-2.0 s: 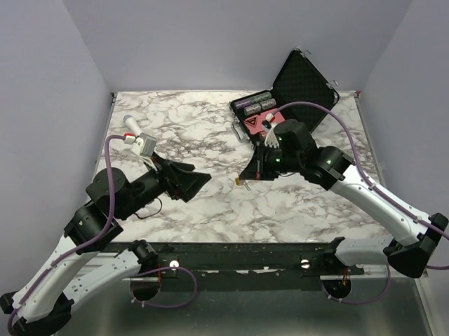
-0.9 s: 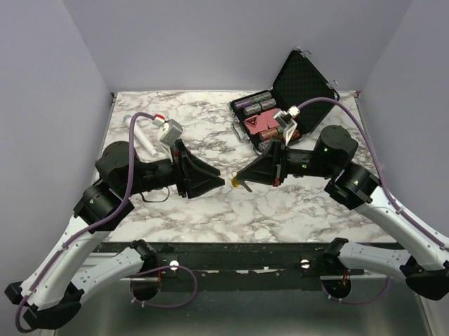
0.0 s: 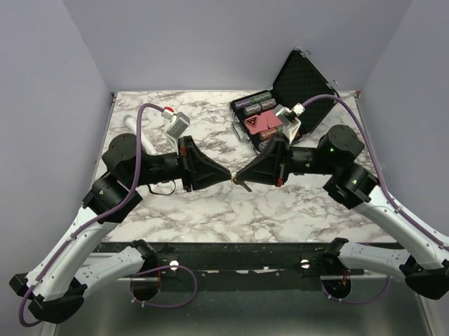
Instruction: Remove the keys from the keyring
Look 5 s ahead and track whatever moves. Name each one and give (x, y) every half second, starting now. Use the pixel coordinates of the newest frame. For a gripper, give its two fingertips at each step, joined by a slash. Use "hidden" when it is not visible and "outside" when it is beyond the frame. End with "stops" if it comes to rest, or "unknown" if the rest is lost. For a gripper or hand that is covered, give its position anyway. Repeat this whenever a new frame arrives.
yellow-headed key: (234, 178) (233, 179) (230, 184) (229, 183) (231, 197) (238, 218) (242, 230) (237, 214) (232, 181) (232, 161) (227, 168)
silver key with ring: (244, 186) (244, 186) (244, 186) (245, 185) (245, 196) (245, 213) (250, 226) (248, 216) (240, 187) (239, 168) (238, 173)
robot's left gripper: (230, 173)/(231, 175) (232, 172)/(233, 173) (235, 175)/(235, 175) (237, 171)/(237, 171) (239, 186)/(239, 186) (242, 208)/(242, 208) (246, 220)/(246, 220) (240, 199)/(245, 212) (217, 160)/(233, 172) (221, 157)/(232, 174) (217, 153)/(223, 169)
robot's right gripper: (236, 176)/(236, 176) (236, 176)/(236, 176) (236, 177)/(236, 177) (237, 169)/(237, 169) (236, 184)/(236, 184) (240, 207)/(240, 207) (244, 219)/(244, 219) (243, 210)/(243, 210) (236, 170)/(236, 170) (235, 157)/(235, 157) (233, 163)/(233, 163)

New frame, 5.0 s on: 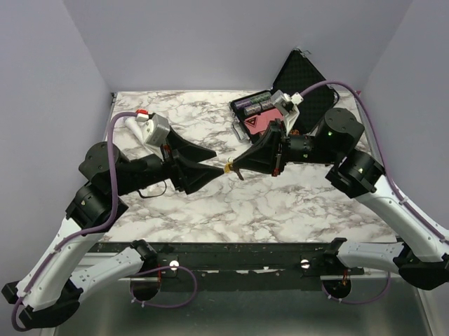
yellow-headed key: (227, 168) (227, 171) (227, 172) (227, 171) (229, 166) (231, 171) (231, 173) (230, 174) (229, 172) (229, 182) (229, 188)
silver key with ring: (239, 173) (238, 176) (238, 175) (238, 175) (239, 176) (242, 178) (242, 178) (242, 178) (241, 178) (241, 185) (241, 191)
robot's left gripper: (217, 153)/(223, 169) (227, 155)/(230, 167) (230, 156)/(232, 166) (232, 158)/(234, 165) (231, 156)/(233, 168) (226, 151)/(230, 170) (235, 154)/(236, 162) (234, 150)/(237, 165) (236, 161)/(236, 161) (235, 171)/(235, 171) (236, 182)/(236, 182)
robot's right gripper: (233, 163)/(233, 163) (232, 166)/(232, 166) (232, 166)/(232, 166) (232, 165)/(232, 165) (234, 165)/(234, 165) (237, 168)/(237, 168) (237, 167)/(237, 167) (237, 168)/(237, 168) (236, 169)/(236, 169) (234, 176)/(234, 176) (234, 185)/(234, 185)

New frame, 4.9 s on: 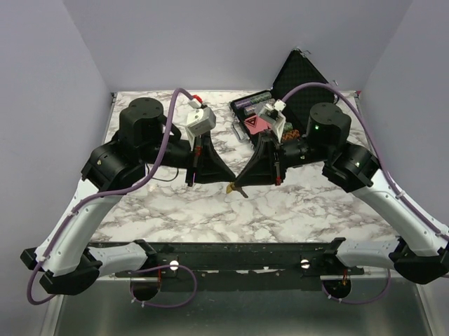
yellow-headed key: (229, 188) (228, 189) (226, 186) (227, 184) (227, 182) (228, 182) (228, 184) (226, 184) (225, 183) (225, 181) (225, 179)
silver key with ring: (241, 191) (240, 191) (239, 191) (239, 189) (238, 187) (238, 187) (238, 188) (235, 189) (232, 185) stops
robot's left gripper: (236, 178)/(236, 178) (230, 174)/(233, 194) (221, 169)/(224, 186) (229, 163)/(231, 171) (231, 168)/(231, 168) (233, 170)/(233, 170) (235, 172)/(235, 172) (234, 173)/(234, 173) (232, 170)/(232, 170) (231, 168)/(231, 168) (231, 166)/(231, 166)

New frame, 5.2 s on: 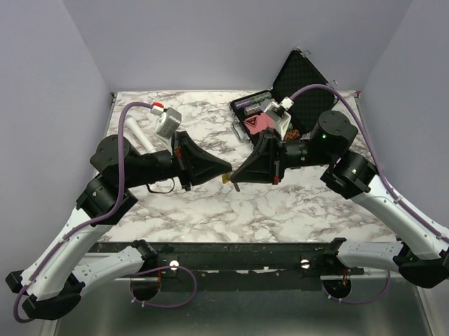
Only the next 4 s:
yellow-headed key: (225, 178) (224, 184) (213, 188) (205, 196) (198, 202) stops
silver key with ring: (235, 184) (238, 184) (242, 172) (240, 187) (238, 200) (233, 200) (228, 202) stops
robot's left gripper: (231, 166)/(231, 166) (228, 173)/(228, 173) (215, 178)/(215, 178) (202, 189)/(202, 189) (195, 193)/(199, 193) (184, 185)/(206, 186) (179, 185)/(201, 187) (170, 185)/(192, 189) (163, 186)/(185, 192)
robot's right gripper: (231, 178)/(231, 178) (232, 180)/(232, 180) (239, 166)/(239, 166) (240, 184)/(240, 184) (236, 196)/(236, 196) (229, 193)/(233, 193) (222, 191)/(242, 191) (230, 156)/(252, 158) (238, 154)/(259, 155)

